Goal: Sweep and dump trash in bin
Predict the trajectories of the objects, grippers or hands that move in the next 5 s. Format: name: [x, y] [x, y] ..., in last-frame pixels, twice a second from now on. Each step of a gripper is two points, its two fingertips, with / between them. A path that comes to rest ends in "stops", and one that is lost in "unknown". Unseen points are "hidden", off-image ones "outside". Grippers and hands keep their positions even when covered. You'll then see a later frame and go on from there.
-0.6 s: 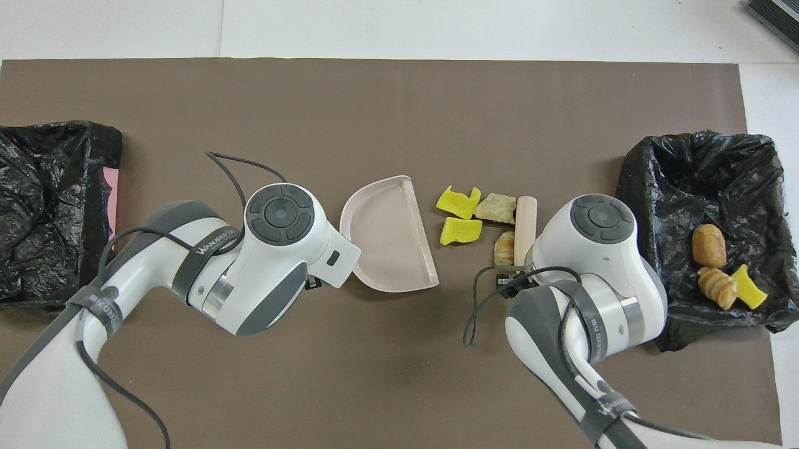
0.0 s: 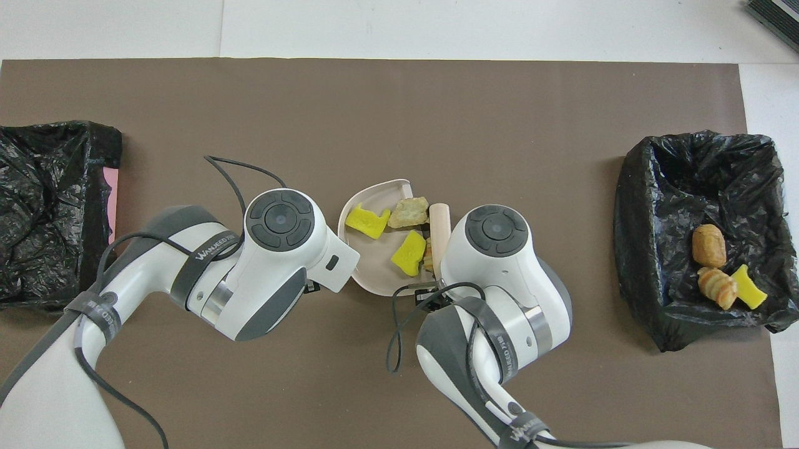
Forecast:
beige dustpan: [375, 241] [366, 239] [341, 235] [262, 224] [140, 212] [44, 203] [2, 206] hidden hidden hidden [27, 215]
beige hand brush: [442, 282] [433, 290] [426, 299] [413, 318] [373, 362] [366, 370] stops
yellow sponge piece: [367, 221] [357, 220] [331, 216] [253, 204] [128, 194] [44, 190] hidden hidden hidden [4, 204] hidden
yellow sponge piece: [408, 253] [377, 252] [335, 248] [253, 238] [131, 230] [51, 227] hidden hidden hidden [4, 235] hidden
pale bread chunk: [408, 212] [389, 209] [358, 204] [285, 194] [163, 182] [57, 177] [1, 185] hidden hidden [19, 250] hidden
striped croissant: [431, 254] [398, 260] [356, 262] [278, 254] [162, 245] [63, 238] [0, 237] hidden hidden [40, 195] hidden
robot's left gripper: [309, 264]/[305, 249] [308, 263]/[305, 248] [281, 250]/[280, 235] [183, 234]/[183, 218] [50, 230]/[48, 212] outside outside outside outside outside outside
robot's right gripper: [455, 308]/[442, 309] [426, 324]/[413, 326] [450, 328]/[437, 331] [432, 353]/[418, 355] [382, 402]/[369, 403] [374, 401]/[360, 402] [384, 386]/[341, 387] [438, 348]/[381, 352] [499, 289]/[437, 296] [566, 237]/[503, 249] [633, 218]/[570, 229]

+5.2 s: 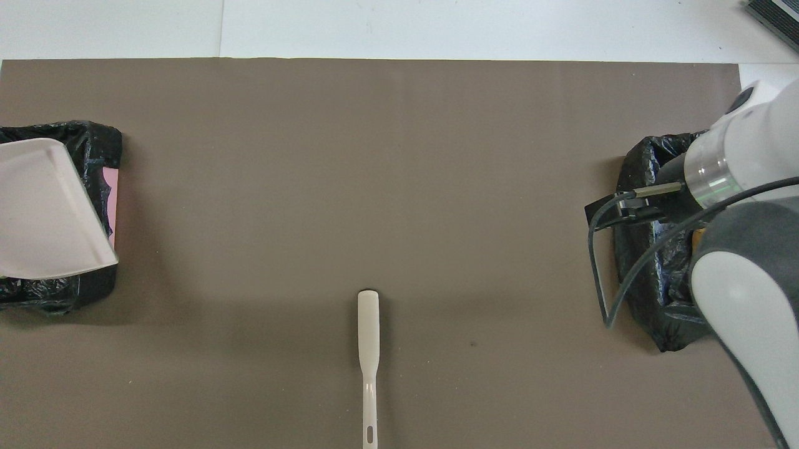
beige dustpan: [27, 215] [150, 187] [249, 161] [325, 163] [344, 166] [368, 172] [373, 181] stops
robot's left gripper: outside [82, 246]/[67, 232] [223, 226]/[206, 219] [318, 223]/[301, 221] [346, 220]/[330, 219] [373, 225]/[357, 224] [376, 235]/[360, 235] [379, 239]/[333, 238] [304, 214]/[251, 209] [178, 206]/[112, 195] [85, 217]/[8, 206]
robot's right gripper: [657, 213]/[593, 222] [740, 206]/[674, 203] [779, 206]/[712, 201] [777, 207]/[710, 202] [774, 204]/[707, 200] [774, 200]/[707, 196] [777, 200]/[708, 197] [770, 197]/[700, 196] stops

